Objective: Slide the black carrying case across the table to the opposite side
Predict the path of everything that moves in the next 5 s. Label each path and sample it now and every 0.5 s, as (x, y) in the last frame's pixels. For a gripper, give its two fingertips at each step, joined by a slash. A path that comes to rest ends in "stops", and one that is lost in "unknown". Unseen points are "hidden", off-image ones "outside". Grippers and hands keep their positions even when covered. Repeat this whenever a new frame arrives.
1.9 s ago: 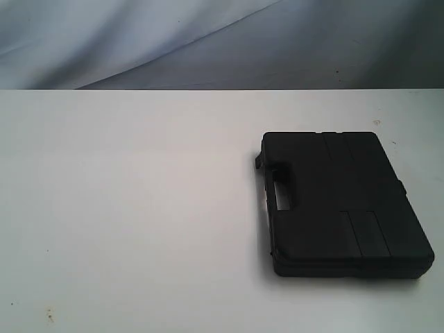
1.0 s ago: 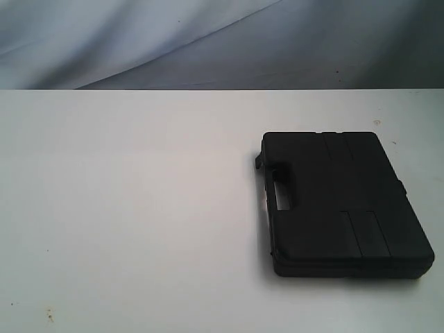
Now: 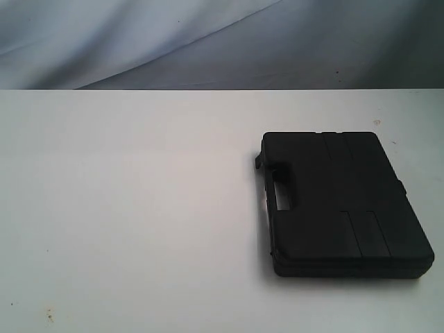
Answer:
black carrying case: (340, 202) (340, 202) (340, 202) (340, 202) (340, 202) (340, 202) (340, 202) (340, 202) (337, 202) (312, 204) (282, 201)
robot's right gripper: outside (421, 45)/(421, 45) (291, 92)/(291, 92) (267, 136)/(267, 136) (264, 163)/(264, 163) (265, 165)/(285, 166) (261, 186)/(282, 187) (261, 194)/(274, 195) (260, 196)/(270, 196) (237, 192)/(246, 194) (207, 186)/(216, 189)

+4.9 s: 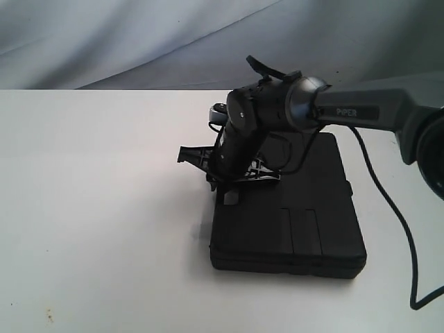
black carrying case: (284, 202) (274, 197) (270, 194) (273, 192) (278, 190) (281, 189) stops
robot's right gripper: (212, 187)/(221, 189) (198, 183)/(207, 186) (192, 179)/(206, 183) (177, 173)/(208, 183) (189, 174)/(215, 179) (205, 171)/(230, 173) (232, 120)/(246, 119) (289, 148)/(289, 148) (356, 174)/(356, 174) (415, 200)/(415, 200) outside

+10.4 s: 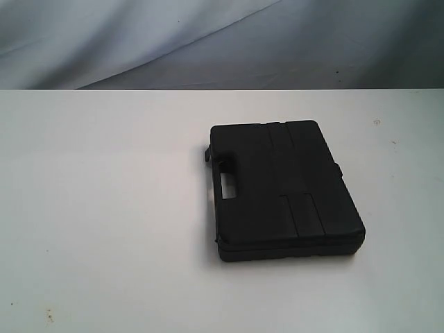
black carrying case: (282, 189) (282, 189) (282, 189) (282, 189) (282, 189) (281, 189) (279, 189) (278, 190) (276, 191) (248, 193) (205, 194)
robot's left gripper: outside (84, 103)/(84, 103) (186, 153)/(186, 153) (207, 166)/(207, 166) (222, 165)/(223, 165) (212, 172)/(232, 172) (216, 192)/(228, 192) (217, 191)/(227, 191) (216, 190)/(226, 191) (197, 191)/(206, 191) (145, 193)/(154, 193)

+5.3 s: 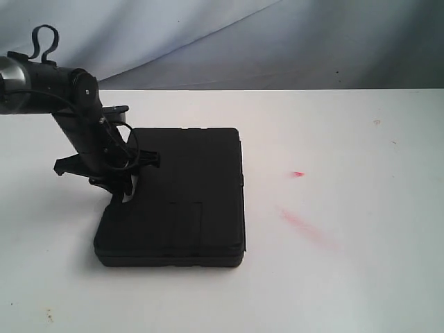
black carrying case: (177, 195) (149, 192) (122, 188) (109, 187) (105, 187) stops
robot's left gripper: (124, 194)/(133, 193) (97, 191)/(106, 190) (71, 190)/(80, 188) (56, 189)/(65, 188) (56, 190)/(65, 189) (55, 189)/(73, 186) (48, 175)/(72, 171) (39, 163)/(42, 163) (13, 151)/(13, 151) outside outside

